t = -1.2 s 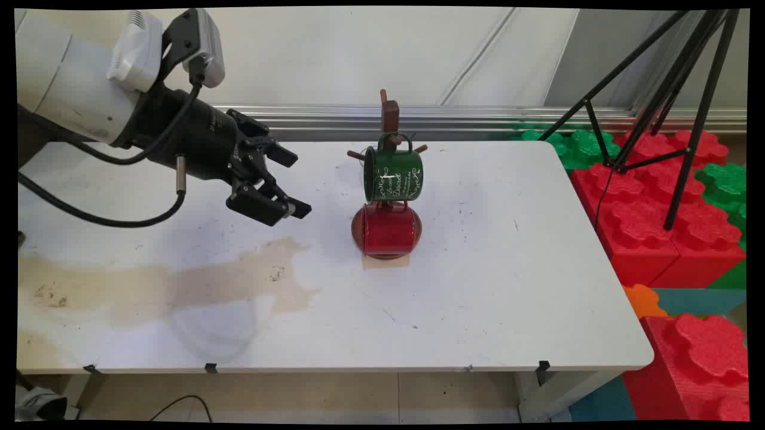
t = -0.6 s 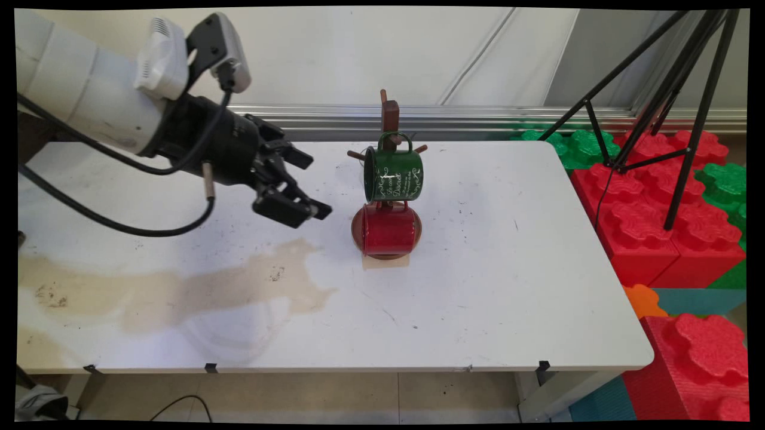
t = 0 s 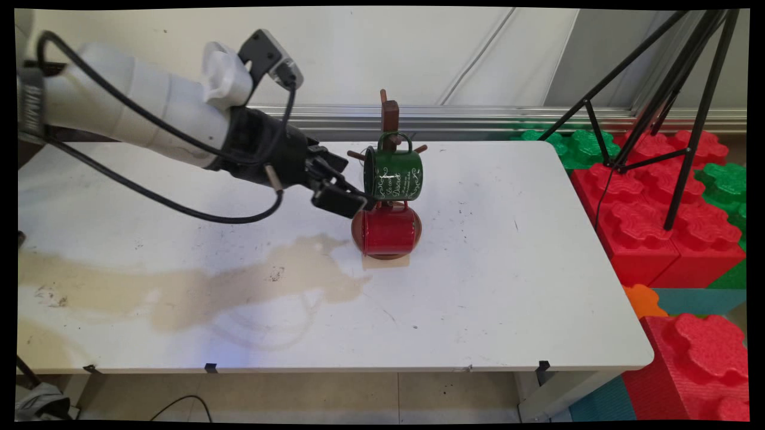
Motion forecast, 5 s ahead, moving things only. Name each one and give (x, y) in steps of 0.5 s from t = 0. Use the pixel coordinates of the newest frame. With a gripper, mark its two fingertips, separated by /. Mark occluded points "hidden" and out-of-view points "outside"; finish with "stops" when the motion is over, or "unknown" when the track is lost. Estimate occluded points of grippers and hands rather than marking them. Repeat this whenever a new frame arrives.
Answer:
green mug: (393, 172) (393, 172) (393, 172) (393, 172) (394, 166) (398, 163) (402, 170) (382, 170) (346, 163) (311, 156) (296, 154)
black robot gripper: (374, 205)/(347, 164) (397, 199)/(370, 163) (412, 195)/(384, 163) (420, 190)/(393, 165) (409, 178)/(400, 171) (413, 176)/(404, 169) (416, 185)/(408, 177) (392, 187)/(385, 179) (349, 181)/(345, 173) (306, 175)/(305, 166) (290, 172)/(290, 164)

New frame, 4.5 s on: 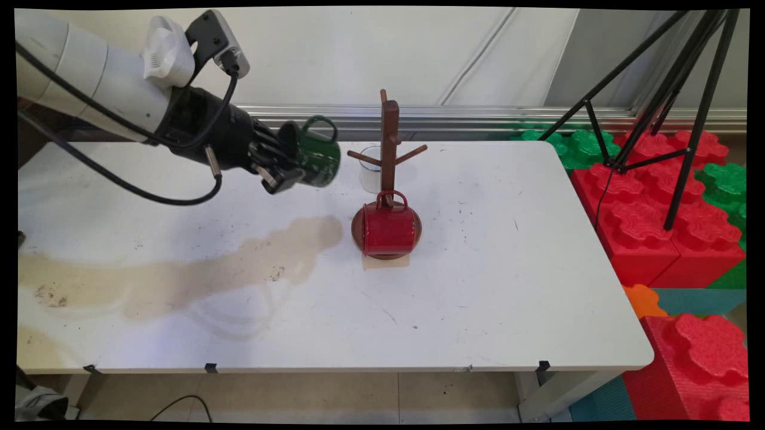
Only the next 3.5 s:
green mug: (308, 155) (295, 154) (281, 153) (269, 171) (265, 187) (267, 199) (271, 203) (274, 204)
black robot gripper: (304, 174)/(302, 166) (289, 171)/(289, 164) (274, 168)/(275, 162) (270, 185)/(270, 179) (271, 200)/(271, 194) (276, 210)/(276, 204) (282, 212)/(281, 206) (285, 213)/(283, 207)

